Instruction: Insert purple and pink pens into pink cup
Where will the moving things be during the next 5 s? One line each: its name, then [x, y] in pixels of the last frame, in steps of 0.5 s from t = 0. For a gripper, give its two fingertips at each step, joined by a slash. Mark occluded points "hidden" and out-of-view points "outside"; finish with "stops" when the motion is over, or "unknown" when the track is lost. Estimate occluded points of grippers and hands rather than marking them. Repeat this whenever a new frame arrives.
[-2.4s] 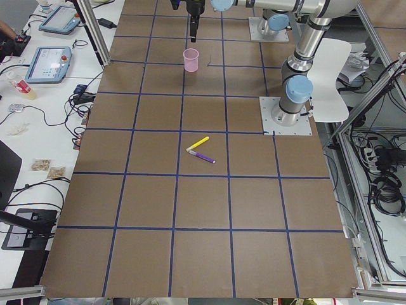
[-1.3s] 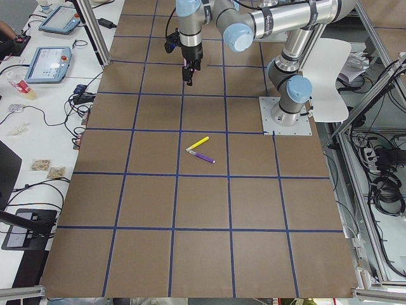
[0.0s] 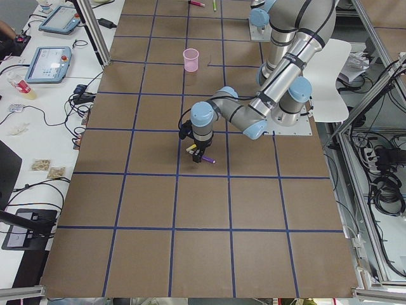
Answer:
purple pen: [202, 157] [202, 157] [201, 158] [199, 160] [185, 156] [174, 129] [171, 111] [171, 100] [172, 96] [172, 95] [175, 78]
pink pen: [197, 4] [197, 4] hidden hidden hidden [184, 15] [183, 26] [182, 42] [186, 52] [190, 59] [190, 60]
left gripper: [196, 162]/[202, 152] [199, 168]/[205, 156] [199, 168]/[203, 159] [199, 167]/[202, 161] [183, 161]/[188, 157] [173, 134]/[177, 132] [170, 117]/[174, 116] [169, 106]/[174, 105] [169, 103]/[174, 102] [170, 101]/[175, 101] [173, 84]/[177, 83]
right gripper: outside [190, 4]/[192, 1] outside outside outside [174, 12]/[178, 10] [176, 23]/[179, 21] [177, 40]/[180, 37] [179, 46]/[183, 43] [181, 48]/[187, 44] outside

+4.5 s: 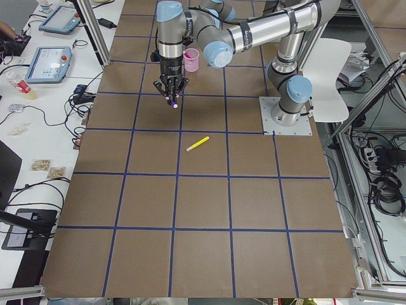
purple pen: [172, 96] [175, 79] [178, 63] [183, 50] [188, 37] [190, 38] [192, 42] [193, 46] [191, 52] [190, 58] [190, 61]
left gripper: [169, 102]/[174, 102] [172, 85]/[177, 84] [176, 68]/[181, 67] [181, 54]/[186, 54] [186, 40]/[191, 41] [188, 40]/[193, 41] [189, 43]/[194, 44] [189, 45]/[196, 46] [185, 43]/[196, 46] [181, 41]/[197, 45] [180, 42]/[196, 44]

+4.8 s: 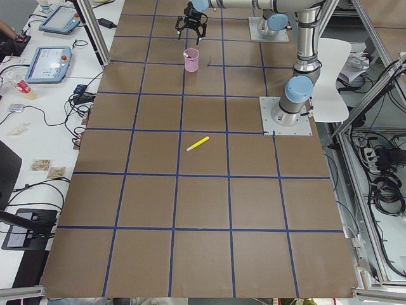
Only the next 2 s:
left gripper: [179, 39]/[197, 44] [180, 44]/[194, 43] [182, 49]/[192, 41] [185, 49]/[190, 43] [187, 49]/[188, 44]

